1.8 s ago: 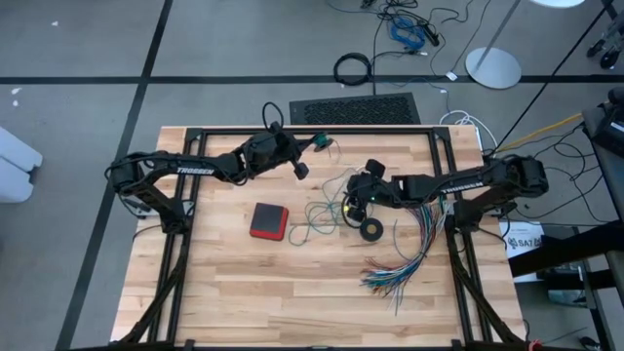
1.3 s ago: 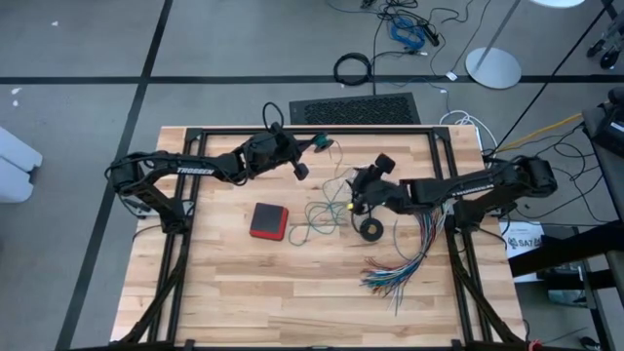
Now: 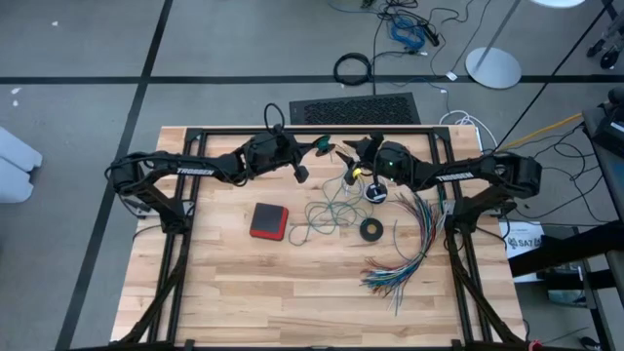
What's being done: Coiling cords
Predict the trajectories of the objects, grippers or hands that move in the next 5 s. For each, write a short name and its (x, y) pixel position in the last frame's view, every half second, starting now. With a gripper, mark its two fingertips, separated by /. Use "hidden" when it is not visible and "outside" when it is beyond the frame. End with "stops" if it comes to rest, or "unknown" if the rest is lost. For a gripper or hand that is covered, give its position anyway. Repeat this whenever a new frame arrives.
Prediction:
robot's right gripper: (337, 151)/(343, 142) (340, 149)/(343, 145) (338, 145)/(338, 145) (328, 165)/(328, 165) (343, 151)/(343, 151) (334, 148)/(334, 148) (334, 166)/(334, 166) (349, 169)/(351, 165) (339, 194)/(344, 180) (333, 169)/(340, 156) (327, 158)/(334, 148)

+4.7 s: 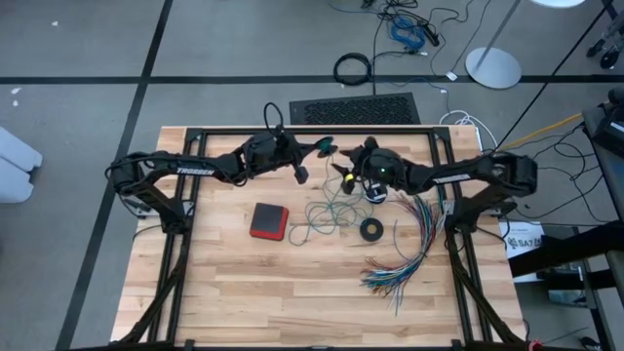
green wire spool: (326, 146) (327, 148) (324, 149) (320, 153) (319, 163) (318, 148) (317, 147) (317, 149) (318, 154) (318, 156) hidden
robot's right gripper: (332, 163)/(339, 152) (328, 157)/(334, 148) (338, 145)/(338, 145) (328, 159)/(328, 159) (334, 159)/(334, 159) (344, 169)/(344, 169) (346, 174)/(346, 174) (345, 176)/(345, 176) (335, 189)/(335, 189) stops

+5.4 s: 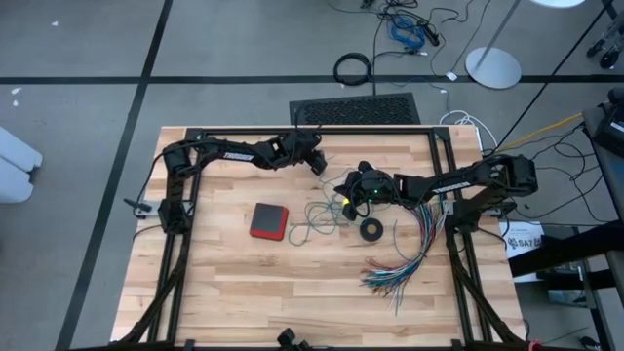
green wire spool: hidden hidden hidden hidden (330, 162) (331, 175) (333, 188) (334, 192) (334, 190) stops
robot's left gripper: (315, 147)/(319, 151) (321, 154)/(321, 154) (325, 153)/(325, 153) (328, 152)/(328, 152) (337, 153)/(337, 153) (333, 170)/(333, 170) (327, 180)/(328, 186) (327, 182)/(329, 190) (328, 185)/(328, 186) (327, 178)/(327, 178) (327, 178)/(327, 178)
robot's right gripper: (335, 189)/(335, 189) (334, 190)/(334, 190) (339, 198)/(340, 196) (346, 206)/(348, 196) (348, 189)/(351, 179) (348, 193)/(352, 183) (353, 198)/(356, 189) (351, 201)/(353, 192) (348, 200)/(351, 190) (350, 195)/(353, 186) (338, 196)/(341, 186)

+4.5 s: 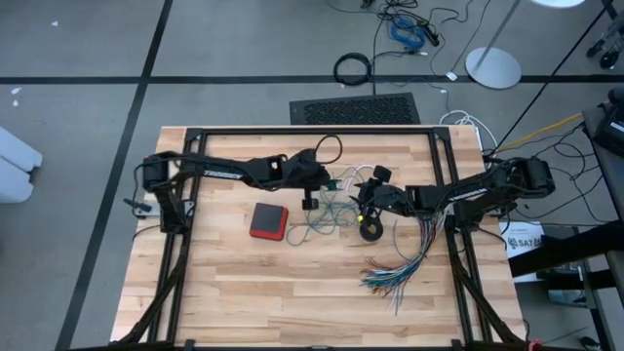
green wire spool: (332, 184) (334, 186) (337, 189) (347, 181) (351, 179) (353, 179) (352, 178) (351, 176) (345, 161) (337, 152) (331, 147)
robot's left gripper: (327, 178)/(327, 178) (327, 178)/(327, 178) (332, 183)/(332, 183) (338, 175)/(338, 175) (342, 174)/(342, 174) (343, 174)/(343, 174) (342, 173)/(342, 173) (341, 171)/(341, 171) (335, 155)/(335, 155) (328, 146)/(328, 146) (325, 142)/(325, 142)
robot's right gripper: (350, 195)/(353, 186) (338, 196)/(341, 186) (333, 195)/(335, 184) (331, 197)/(333, 185) (328, 193)/(330, 182) (328, 186)/(328, 185) (327, 187)/(329, 182) (328, 185)/(329, 183) (330, 180)/(330, 180) (330, 180)/(330, 180) (333, 175)/(333, 175)

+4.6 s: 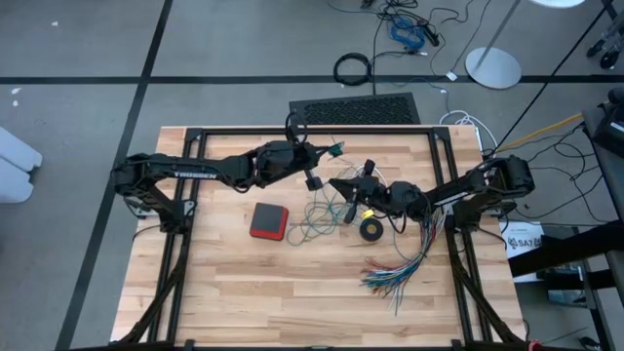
green wire spool: (335, 150) (330, 146) (325, 142) (320, 138) (321, 137) (329, 141) (342, 150) (346, 156) (348, 159) (343, 151) (337, 141)
robot's left gripper: (327, 145)/(327, 145) (323, 138)/(323, 138) (311, 126)/(311, 126) (311, 133)/(311, 133) (311, 133)/(311, 133) (323, 136)/(323, 136) (334, 147)/(334, 147) (337, 153)/(337, 153) (339, 156)/(339, 156) (336, 150)/(336, 150) (327, 136)/(327, 136)
robot's right gripper: (330, 180)/(330, 180) (332, 178)/(332, 178) (324, 203)/(324, 203) (348, 181)/(348, 181) (366, 187)/(368, 183) (349, 191)/(353, 181) (335, 177)/(340, 170) (335, 166)/(341, 159) (335, 162)/(338, 158) (335, 163)/(335, 163) (331, 169)/(331, 169)

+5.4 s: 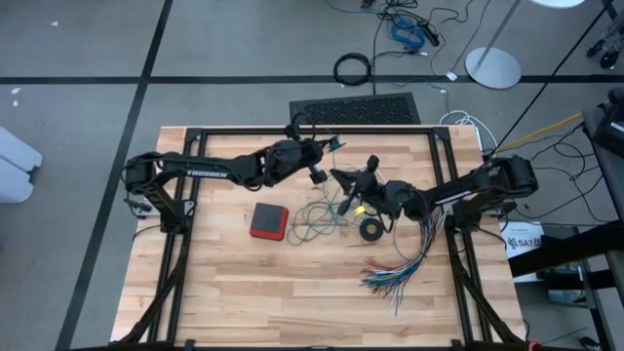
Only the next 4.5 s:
green wire spool: (334, 143) (334, 141) (331, 136) (328, 133) (332, 139) (334, 142) (343, 150) (351, 153) (350, 151) (348, 148)
robot's left gripper: (326, 139)/(326, 139) (326, 136)/(326, 136) (323, 126)/(323, 126) (322, 130)/(322, 130) (324, 136)/(324, 136) (325, 136)/(325, 136) (335, 146)/(335, 146) (343, 149)/(343, 149) (342, 146)/(342, 146) (338, 143)/(338, 143)
robot's right gripper: (332, 169)/(332, 169) (360, 161)/(360, 161) (337, 200)/(337, 200) (363, 176)/(363, 176) (381, 178)/(381, 178) (364, 193)/(372, 179) (342, 191)/(346, 180) (333, 183)/(337, 175) (325, 170)/(330, 163) (319, 163)/(324, 155)

